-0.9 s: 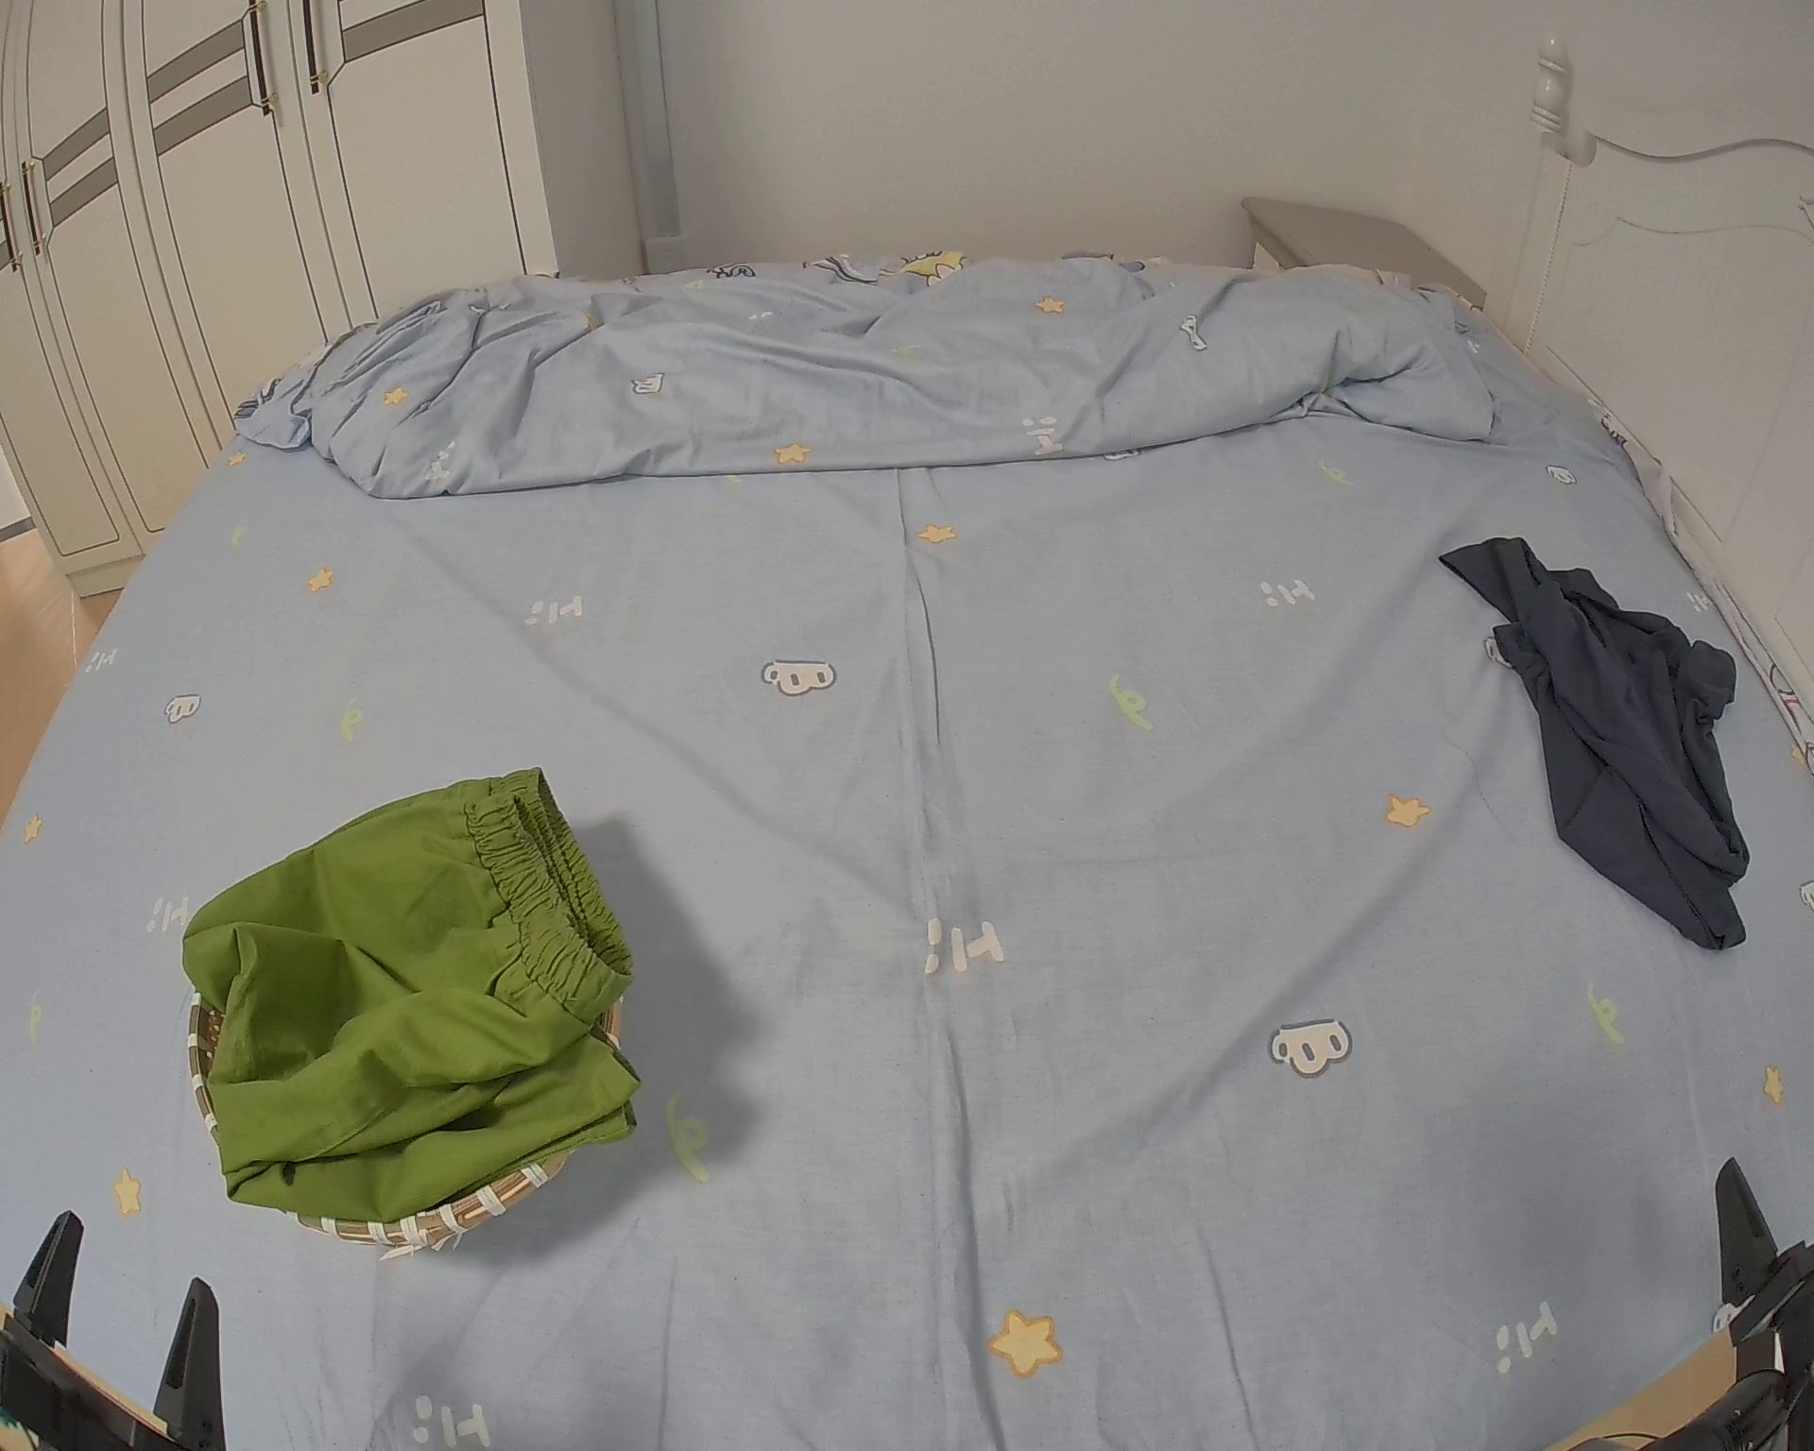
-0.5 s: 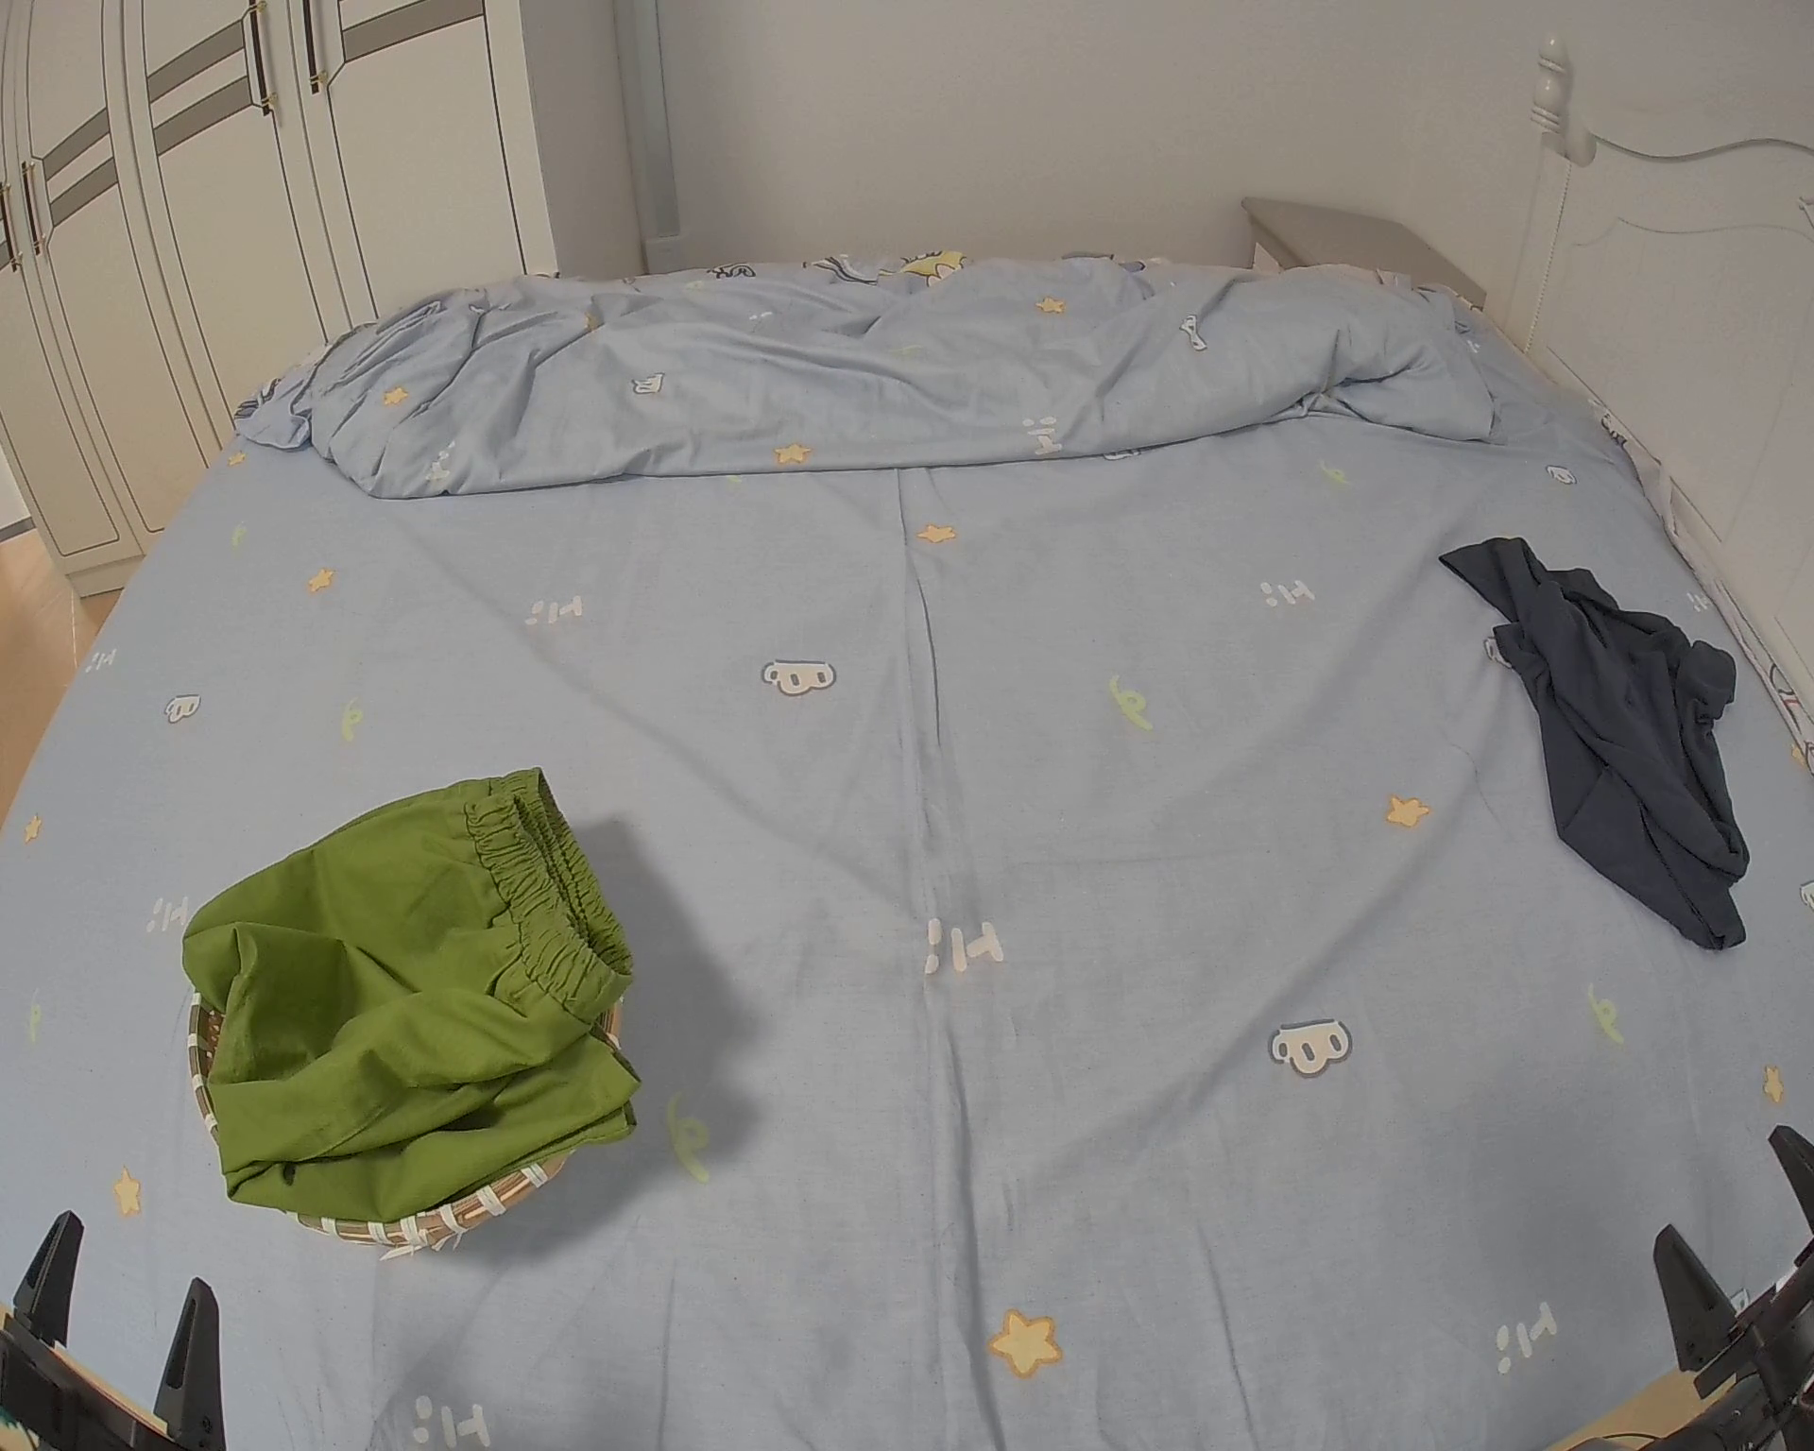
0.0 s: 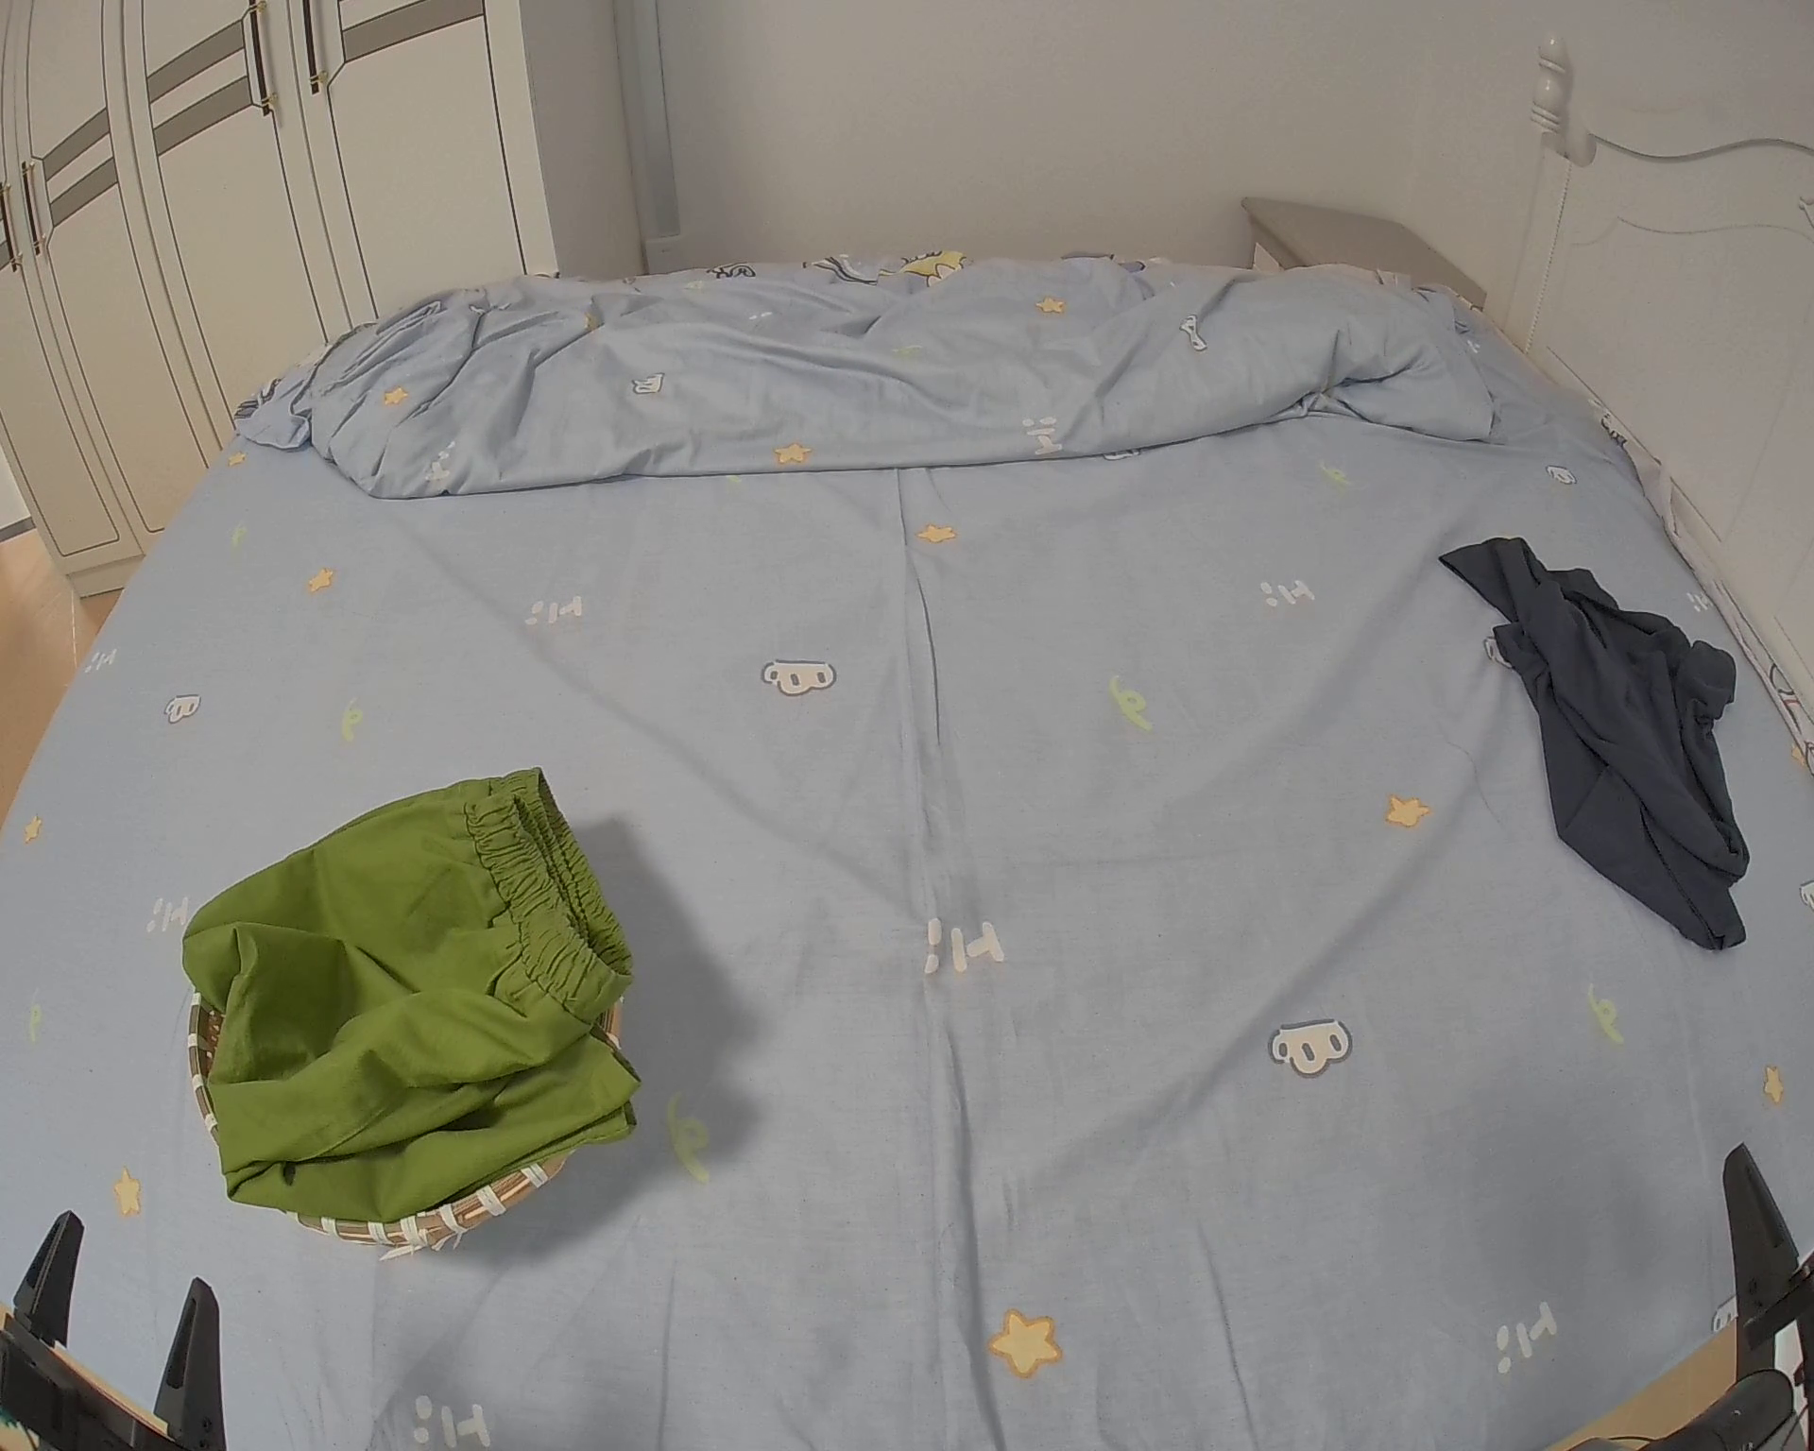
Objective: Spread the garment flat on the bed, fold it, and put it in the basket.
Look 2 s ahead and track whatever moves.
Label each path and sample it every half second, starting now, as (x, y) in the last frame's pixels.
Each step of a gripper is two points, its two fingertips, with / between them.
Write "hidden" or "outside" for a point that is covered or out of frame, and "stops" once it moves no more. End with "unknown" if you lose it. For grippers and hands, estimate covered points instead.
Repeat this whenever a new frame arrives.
robot's right gripper: (1731, 1156)/outside (1741, 1146)/outside (1812, 1094)/outside (1682, 1213)/(1777, 1160) (1664, 1232)/(1766, 1168)

